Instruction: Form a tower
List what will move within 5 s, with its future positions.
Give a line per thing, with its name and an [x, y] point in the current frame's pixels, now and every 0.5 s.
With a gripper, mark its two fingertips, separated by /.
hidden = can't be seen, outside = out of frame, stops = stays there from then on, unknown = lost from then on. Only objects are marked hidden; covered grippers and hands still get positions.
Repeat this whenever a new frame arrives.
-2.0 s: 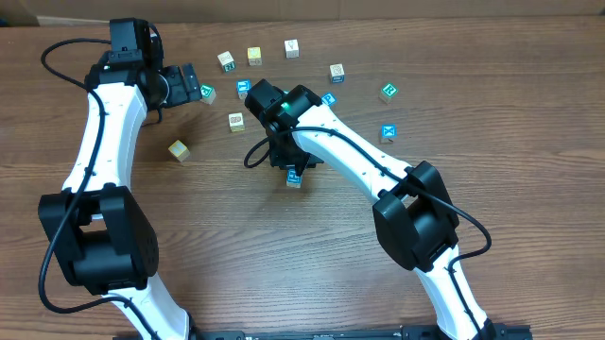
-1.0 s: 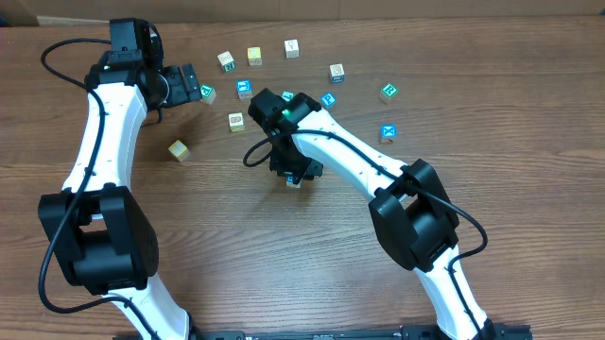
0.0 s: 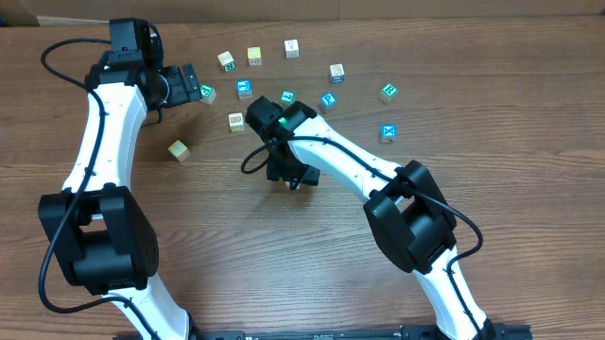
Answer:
robot's right gripper: [284, 176]/[308, 179] [291, 176]/[300, 176] [296, 169]/[306, 169] [294, 168]/[309, 167] [294, 166]/[312, 164] stops

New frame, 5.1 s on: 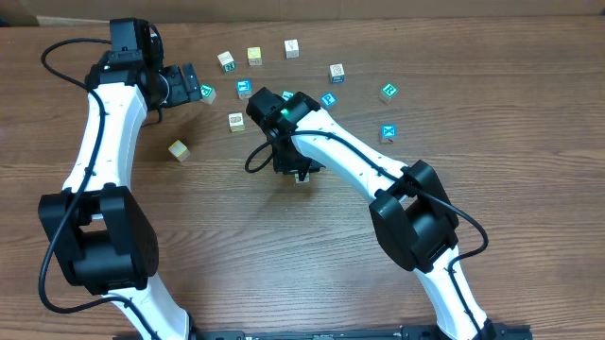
robot's right gripper: [299, 166]/[309, 165] [296, 169]/[314, 166] [293, 173]/[320, 169] [294, 173]/[316, 169] [299, 175]/[312, 173] [294, 172]/[306, 171] [294, 173]/[304, 171] [289, 173]/[307, 171] [277, 175]/[318, 168] [276, 174]/[317, 166] [272, 157]/[316, 149]

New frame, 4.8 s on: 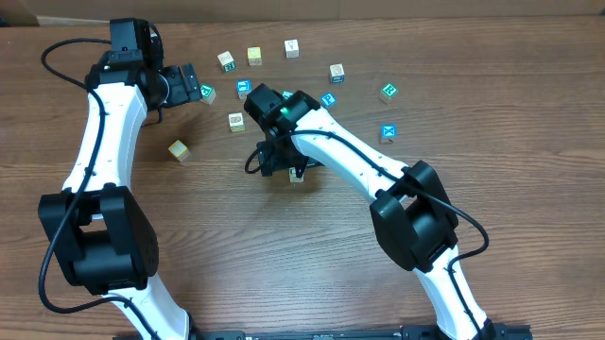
robot's right gripper: [276, 167]/[318, 159] [276, 134]/[320, 128] [335, 97]/[335, 97] [321, 174]/[321, 174] [302, 193]/[302, 193] [303, 191]/[303, 191] [300, 182]/[300, 182] [297, 179]/[297, 179] [297, 177]/[297, 177] stops

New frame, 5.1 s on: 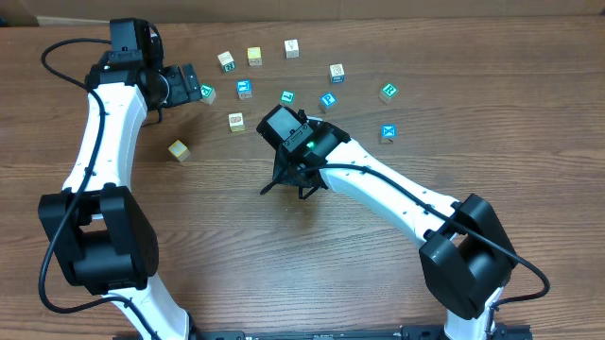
robot's right gripper: [296, 173]/[296, 173] [303, 174]/[303, 174] [306, 172]/[306, 173] [307, 172]/[307, 173] [279, 134]/[320, 133] [280, 163]/[325, 157] [279, 174]/[321, 166] [283, 177]/[314, 171] [291, 176]/[307, 173] [295, 176]/[304, 174] [293, 175]/[311, 171]

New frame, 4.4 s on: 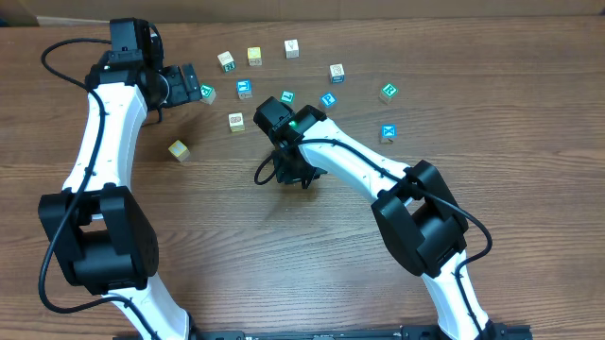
robot's right gripper: [295, 176]/[304, 174] [293, 175]/[310, 171] [285, 168]/[314, 162] [281, 163]/[316, 159] [284, 168]/[312, 166] [285, 172]/[310, 169] [293, 170]/[305, 169] [295, 170]/[304, 169] [284, 172]/[317, 168] [287, 124]/[332, 122] [383, 118]/[384, 118]

